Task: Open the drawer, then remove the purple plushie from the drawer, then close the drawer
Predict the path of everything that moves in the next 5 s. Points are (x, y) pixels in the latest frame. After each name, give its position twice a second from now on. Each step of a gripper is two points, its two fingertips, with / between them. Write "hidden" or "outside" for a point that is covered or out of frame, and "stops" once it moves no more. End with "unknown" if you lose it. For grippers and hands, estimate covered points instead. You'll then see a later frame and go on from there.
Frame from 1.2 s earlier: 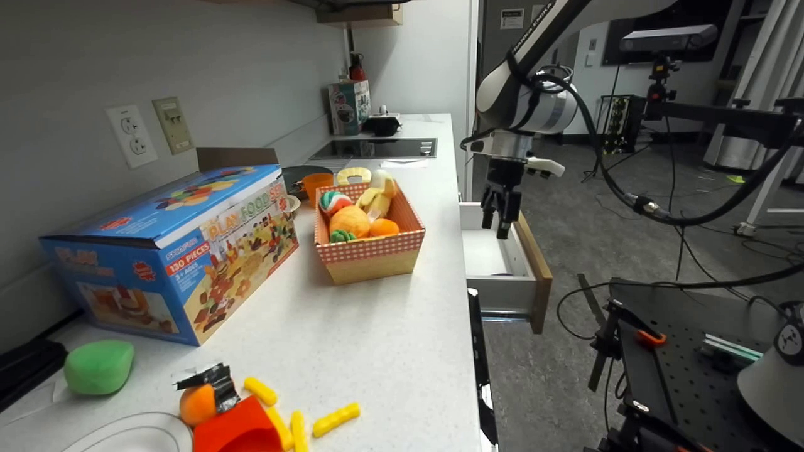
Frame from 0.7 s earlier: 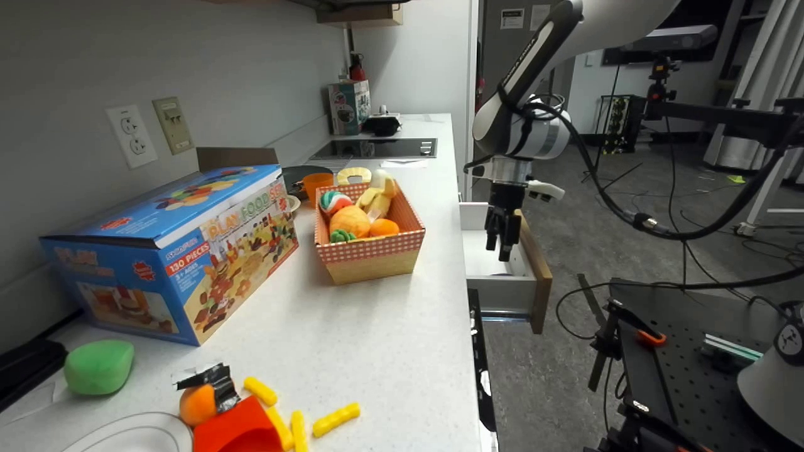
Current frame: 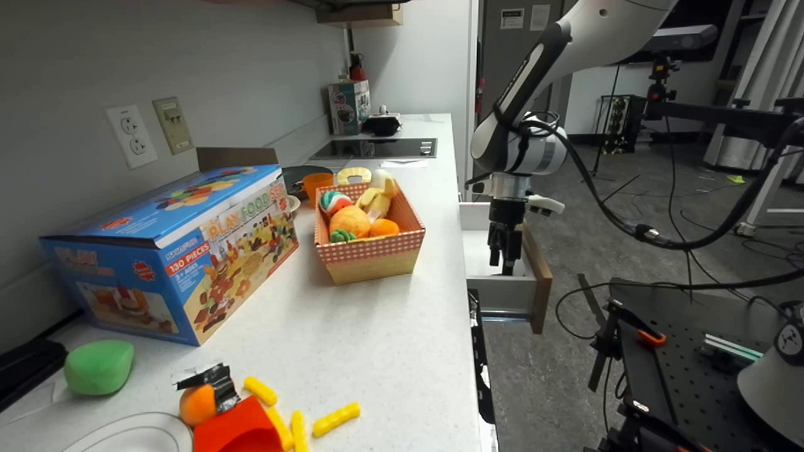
purple plushie: (499, 284) (499, 284) (499, 284) (493, 254) (475, 187) (428, 181) (381, 175) (369, 183) (380, 201) (384, 208) (384, 208)
gripper: (495, 265)/(507, 276) (493, 273)/(504, 284) (495, 281)/(501, 287) (492, 251)/(494, 254) (473, 182)/(475, 185) (404, 123)/(407, 128) (360, 152)/(363, 157) (360, 170)/(368, 183) (387, 135)/(401, 155) (454, 173)/(468, 190) (508, 204)/(522, 221)

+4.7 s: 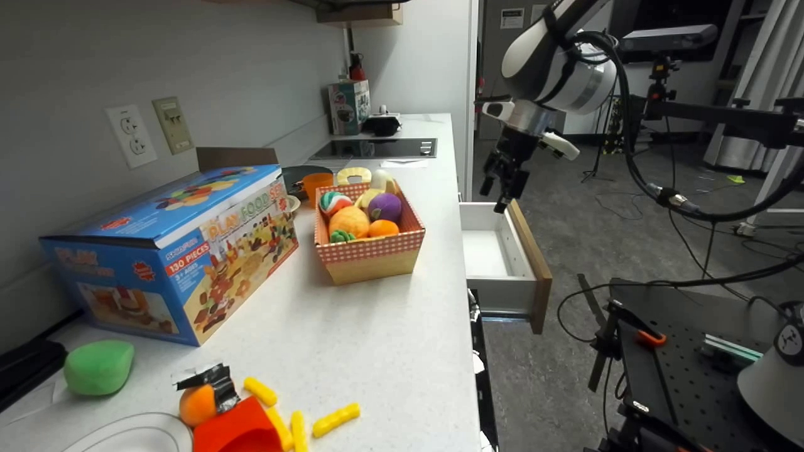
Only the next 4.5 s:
white drawer with wooden front: (503, 259) (503, 259) (503, 259) (503, 259) (497, 259) (472, 258) (447, 257) (431, 256) stops
gripper: (483, 194)/(497, 211) (526, 210)/(539, 227) (539, 224)/(552, 240) (540, 236)/(552, 252) (534, 241)/(546, 257) (527, 242)/(541, 258) (465, 244)/(476, 260) (465, 239)/(474, 254) (486, 215)/(496, 231) (490, 201)/(500, 218)

